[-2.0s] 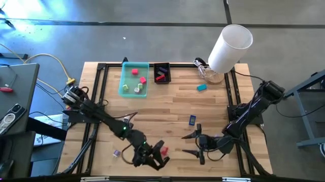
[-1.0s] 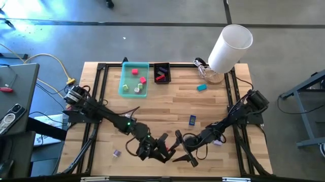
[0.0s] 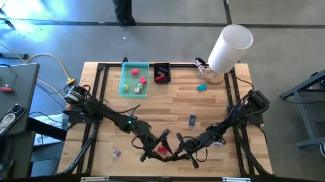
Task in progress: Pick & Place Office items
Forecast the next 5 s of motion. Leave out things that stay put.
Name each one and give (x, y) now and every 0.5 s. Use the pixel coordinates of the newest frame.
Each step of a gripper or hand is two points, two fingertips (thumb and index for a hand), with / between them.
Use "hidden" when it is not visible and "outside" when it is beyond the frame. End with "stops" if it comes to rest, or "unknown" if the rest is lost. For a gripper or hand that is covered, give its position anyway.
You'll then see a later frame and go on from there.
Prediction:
dark marker: (171, 158) (173, 136) (169, 106) (170, 84) hidden hidden hidden hidden hidden hidden (163, 74)
hand on the left: outside outside outside (194, 22)/(192, 27) (208, 40)/(205, 44) (208, 47)/(206, 50) (200, 46)/(198, 48) (196, 46)/(194, 49) stops
hand on the right: outside outside outside (212, 13)/(214, 16) (227, 22)/(229, 25) outside outside outside outside outside outside
robot's left gripper: (173, 154)/(166, 162) (170, 128)/(166, 137) (159, 95)/(159, 103) (153, 84)/(154, 91) (152, 80)/(153, 87) (154, 81)/(155, 88) (157, 81)/(157, 89) (158, 81)/(158, 89) (157, 82)/(158, 89) (157, 82)/(158, 89) (156, 87)/(156, 94)
robot's right gripper: (172, 160)/(171, 159) (176, 138)/(177, 137) (168, 108)/(169, 106) (169, 81)/(169, 80) (164, 77)/(164, 76) (164, 77)/(165, 76) (166, 75)/(167, 74) (165, 79)/(166, 77) (163, 79)/(166, 74) (163, 80)/(166, 72) (184, 102)/(185, 94)

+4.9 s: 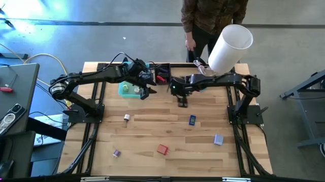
hand on the left: (194, 48)/(192, 51) (193, 47)/(191, 50) (194, 47)/(192, 50) (194, 46)/(192, 49) (194, 46)/(192, 49) (194, 46)/(192, 49) (193, 45)/(191, 49) (194, 45)/(192, 48) (203, 35)/(200, 40) (193, 36)/(186, 39) (196, 40)/(191, 43)
robot's left gripper: (156, 85)/(156, 92) (158, 94)/(157, 101) (159, 103)/(158, 110) (159, 110)/(158, 117) (159, 111)/(158, 117) (159, 111)/(158, 117) (159, 111)/(158, 117) (159, 111)/(158, 118) (159, 112)/(158, 119) (159, 116)/(157, 122) (159, 116)/(157, 123)
robot's right gripper: (178, 99)/(179, 91) (199, 114)/(201, 106) (202, 125)/(205, 117) (201, 136)/(204, 126) (204, 142)/(207, 130) (206, 149)/(210, 137) (216, 146)/(217, 133) (221, 140)/(224, 127) (213, 145)/(218, 135) (214, 148)/(219, 137) (211, 147)/(217, 138)

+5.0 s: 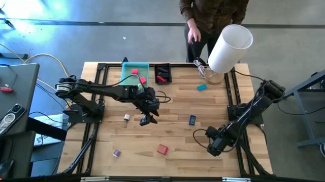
lavender block: hidden hidden hidden (218, 141) (219, 139) (219, 138) (216, 135) (210, 134) (202, 134) (192, 133) (182, 132)
hand on the left: (196, 40)/(191, 43) (201, 40)/(196, 44) (215, 38)/(210, 42) (251, 14)/(259, 12) (194, 36)/(190, 36) (164, 43)/(157, 41) (157, 44)/(150, 42) (164, 41)/(158, 40) (171, 36)/(164, 35) (176, 28)/(170, 27) (179, 20)/(174, 20)
hand on the right: outside outside (243, 28)/(245, 32) (243, 28)/(245, 32) outside outside outside outside outside (250, 25)/(251, 29) outside
robot's left gripper: (159, 116)/(157, 123) (158, 116)/(157, 123) (158, 116)/(156, 123) (158, 116)/(156, 123) (158, 116)/(156, 123) (158, 116)/(156, 123) (157, 116)/(156, 123) (157, 119)/(155, 126) (158, 116)/(156, 123) (174, 116)/(173, 124) (177, 125)/(174, 133)
robot's right gripper: (211, 147)/(217, 138) (209, 150)/(217, 142) (210, 160)/(218, 153) (217, 160)/(227, 154) (217, 145)/(229, 142) (216, 141)/(228, 140) (214, 138)/(226, 137) (217, 138)/(223, 137) (210, 138)/(216, 136) (189, 133)/(194, 128) (179, 134)/(183, 127)

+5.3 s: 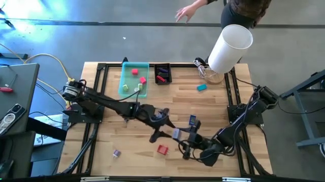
lavender block: (176, 134) (175, 135) (173, 135) (173, 135) (171, 135) (171, 134) (171, 134) (167, 133) (156, 107) (139, 78) hidden
hand on the left: (180, 18)/(175, 18) (193, 22)/(188, 23) (206, 27)/(201, 29) (222, 30)/(216, 31) (249, 31)/(246, 34) (261, 23)/(258, 28) (262, 9)/(257, 13) (276, 23)/(275, 28) outside outside outside
robot's left gripper: (176, 129)/(173, 138) (176, 136)/(173, 145) (178, 131)/(176, 141) (179, 131)/(176, 141) (179, 131)/(176, 141) (179, 131)/(176, 140) (178, 131)/(176, 140) (175, 132)/(173, 141) (161, 110)/(162, 118) (134, 76)/(139, 80) (128, 73)/(133, 75)
robot's right gripper: (174, 137)/(177, 130) (172, 139)/(175, 131) (170, 138)/(173, 130) (169, 139)/(172, 131) (168, 138)/(170, 130) (167, 138)/(170, 129) (167, 140)/(170, 129) (174, 144)/(178, 130) (184, 148)/(188, 135) (176, 143)/(178, 131) (171, 137)/(173, 125)

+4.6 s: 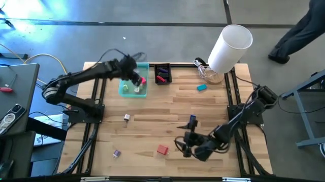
lavender block: (135, 74) hidden hidden (133, 80) stops
robot's left gripper: (133, 74)/(138, 77) (128, 75)/(134, 77) (126, 75)/(133, 78) (125, 80)/(131, 84) (124, 106)/(130, 112) (121, 116)/(128, 121) (122, 113)/(128, 117) (124, 114)/(129, 118) (123, 115)/(128, 119) (122, 115)/(126, 118) (127, 114)/(129, 116)

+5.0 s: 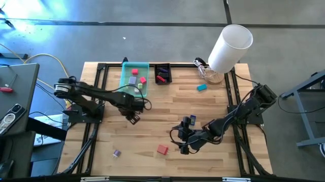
robot's left gripper: (127, 114)/(129, 116) (132, 89)/(135, 91) (130, 79)/(133, 81) (125, 76)/(128, 78) (127, 76)/(133, 79) (124, 72)/(130, 76) (125, 70)/(130, 75) (125, 70)/(129, 75) (138, 84)/(142, 91) (144, 101)/(147, 109) (145, 105)/(147, 113)
robot's right gripper: (171, 141)/(173, 129) (170, 140)/(172, 129) (170, 133)/(172, 122) (169, 122)/(171, 111) (168, 116)/(170, 106) (168, 117)/(170, 107) (168, 119)/(170, 109) (169, 119)/(170, 108) (177, 118)/(180, 107) (187, 135)/(188, 125) (195, 124)/(197, 114)

